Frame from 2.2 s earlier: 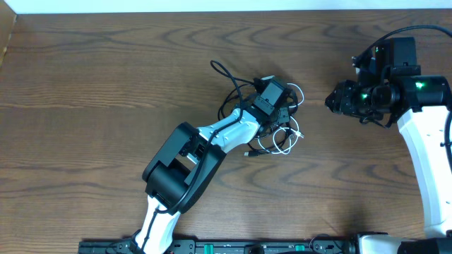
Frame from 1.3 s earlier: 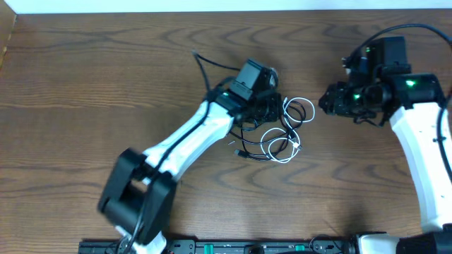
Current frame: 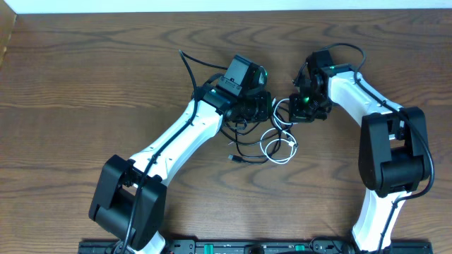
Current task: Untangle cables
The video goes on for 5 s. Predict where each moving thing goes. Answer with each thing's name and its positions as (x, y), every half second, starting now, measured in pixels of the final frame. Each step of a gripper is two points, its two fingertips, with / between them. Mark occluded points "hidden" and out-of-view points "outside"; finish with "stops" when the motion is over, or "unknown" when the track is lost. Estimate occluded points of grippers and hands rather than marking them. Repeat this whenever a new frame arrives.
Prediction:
black cable: (260, 131) (263, 124) (269, 124) (275, 126) (271, 126) (265, 125) (261, 131) (259, 135) (257, 135) stops
white cable: (281, 135) (287, 128) (292, 127) (295, 131) (295, 132) (295, 134) (291, 138) (288, 141) stops
robot's left gripper: (271, 112)/(273, 112) (268, 115)/(283, 113) (272, 106)/(288, 104) (275, 107)/(293, 104) (282, 119)/(299, 120) (280, 119)/(286, 120) (276, 131)/(278, 131) (269, 114)/(270, 114) (259, 109)/(261, 109) (239, 107)/(240, 107) (241, 102)/(242, 101)
robot's right gripper: (291, 121)/(291, 121) (291, 101)/(291, 101) (293, 105)/(293, 105) (325, 105)/(332, 108) (328, 111)/(339, 113) (326, 111)/(341, 115) (316, 111)/(332, 114) (302, 112)/(317, 114) (291, 114)/(322, 118) stops

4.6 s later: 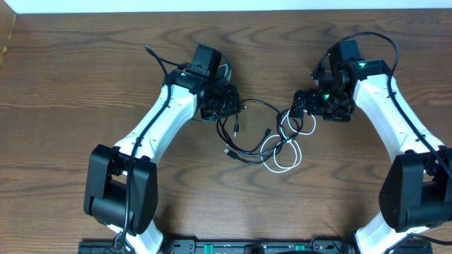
robot's left gripper: (238, 110)/(239, 110) (241, 101)/(242, 101) (241, 100)/(242, 100) (241, 100)/(242, 100) (241, 100)/(242, 100) (241, 100)/(242, 100) (241, 100)/(242, 99) (241, 99)/(243, 99) (242, 99)/(243, 98) (241, 102)/(242, 102) (254, 103)/(255, 103)
robot's right gripper: (291, 114)/(322, 118) (291, 114)/(322, 118) (291, 114)/(322, 118) (291, 114)/(322, 118) (291, 114)/(322, 118) (291, 114)/(322, 118) (291, 114)/(322, 118) (291, 114)/(322, 118) (291, 114)/(322, 118) (291, 114)/(322, 118) (288, 104)/(313, 108)

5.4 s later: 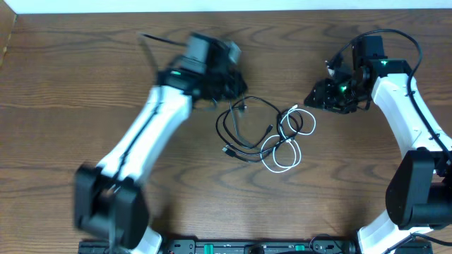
black cable: (256, 130) (252, 113) (249, 96) (249, 96) (244, 95) (245, 95) (246, 96) (246, 96) (245, 97) stops
white cable: (288, 140) (276, 134) (263, 127) (263, 127) (258, 126) (258, 125) (258, 124) (258, 124) (257, 125) (255, 126) (258, 120)
small twist tie: hidden hidden (230, 143) (230, 143) (228, 143) (228, 143) (227, 143) (227, 143) (227, 143) (223, 144) (221, 146)
robot's left gripper: (244, 84)/(245, 84) (217, 17)/(218, 18) (225, 40)/(226, 40) (229, 65)/(230, 65) (224, 68)/(228, 68) (227, 80)/(242, 81) (255, 98)/(271, 100) (257, 106)/(270, 110) (252, 111)/(260, 114) (251, 124)/(257, 126) (257, 114)/(258, 114)
robot's right gripper: (304, 103)/(318, 106) (287, 100)/(298, 102) (280, 104)/(290, 106) (269, 115)/(275, 116) (261, 116)/(261, 116) (294, 79)/(294, 79) (323, 93)/(323, 93) (338, 98)/(338, 98) (341, 101)/(342, 101) stops

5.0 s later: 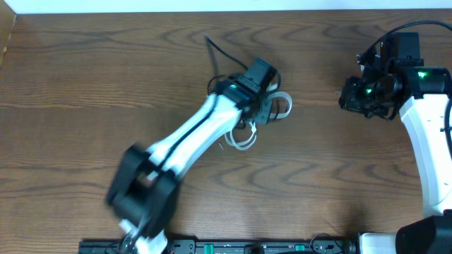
black cable: (244, 99) (249, 94) (254, 88) (266, 98) (278, 109) (271, 122) (277, 129) (277, 126) (277, 124) (278, 121) (273, 116)
white cable: (258, 120) (258, 108) (258, 95) (267, 93) (278, 95) (282, 123) (290, 131) (292, 131) (294, 131) (295, 128) (283, 109)
robot's left gripper: (257, 114)/(258, 114) (261, 75)/(262, 75) (250, 75)/(251, 75) (265, 80)/(266, 80) (255, 74)/(256, 74) (269, 93)/(276, 98) (266, 94)/(277, 101) (314, 114)/(325, 125) (309, 117)/(321, 128) (310, 114)/(311, 115) (293, 80)/(294, 80)
robot's right gripper: (341, 101)/(342, 101) (310, 85)/(317, 84) (283, 84)/(297, 80) (292, 91)/(292, 91) (316, 94)/(316, 94) (296, 87)/(299, 87) (310, 91)/(318, 94) (362, 101)/(372, 109) (364, 104)/(374, 110) (361, 101)/(369, 107) (324, 81)/(330, 82)

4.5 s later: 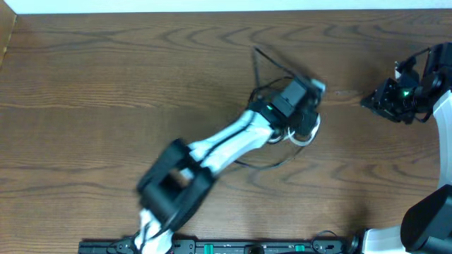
black cable: (278, 121) (273, 116) (272, 114) (278, 105) (272, 101) (254, 101) (234, 103) (236, 100) (244, 96) (241, 97) (238, 98)
white cable: (295, 128) (283, 109) (281, 106) (288, 101) (300, 99) (314, 96) (290, 105) (272, 104) (260, 101) (261, 100) (257, 102)
small twist tie: hidden (217, 147) (217, 147) (217, 147) (217, 147) (217, 147) (202, 158) (198, 162) stops
robot's left gripper: (310, 114)/(311, 115) (293, 80)/(294, 80) (289, 77)/(290, 77) (274, 68)/(275, 68) (250, 62)/(251, 62) (222, 60)/(224, 60) (203, 59)/(204, 59) (237, 70)/(238, 70) (242, 45)/(243, 45) (240, 39)/(241, 39) (239, 42)/(240, 41)
robot's right gripper: (361, 101)/(369, 107) (324, 81)/(330, 82) (293, 87)/(299, 88) (334, 99)/(334, 99) (365, 111)/(365, 111) (410, 121)/(410, 121) (419, 123)/(423, 126) (334, 90)/(353, 88) (273, 94)/(288, 81) (252, 87)/(261, 80) (253, 72)/(264, 65)

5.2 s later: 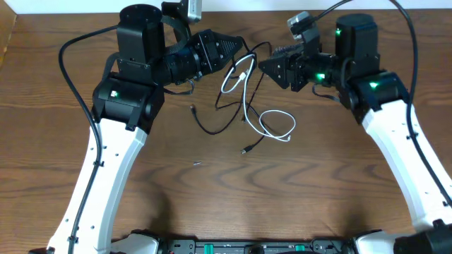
black cable: (237, 99) (241, 92) (239, 96) (254, 88) (269, 79) (277, 83) (282, 101) (289, 109) stops
white cable: (256, 102) (265, 94) (261, 102) (265, 94) (269, 87) (275, 93) (284, 113) (291, 117) stops
robot's left gripper: (239, 42)/(240, 42) (240, 43)/(241, 43) (243, 45)/(244, 45) (243, 45)/(244, 45) (255, 48)/(255, 47) (257, 43)/(258, 43) (185, 24)/(185, 23) (225, 54)/(227, 53) (275, 72)/(289, 75) (294, 87)/(302, 91) (287, 82)/(287, 82)
robot's right gripper: (260, 65)/(271, 57) (268, 58)/(278, 60) (291, 56)/(303, 57) (249, 61)/(258, 55) (265, 42)/(274, 47) (267, 44)/(275, 50) (323, 97)/(328, 99) (319, 97)/(331, 100) (333, 93)/(346, 98) (332, 95)/(346, 100) (324, 90)/(337, 93)

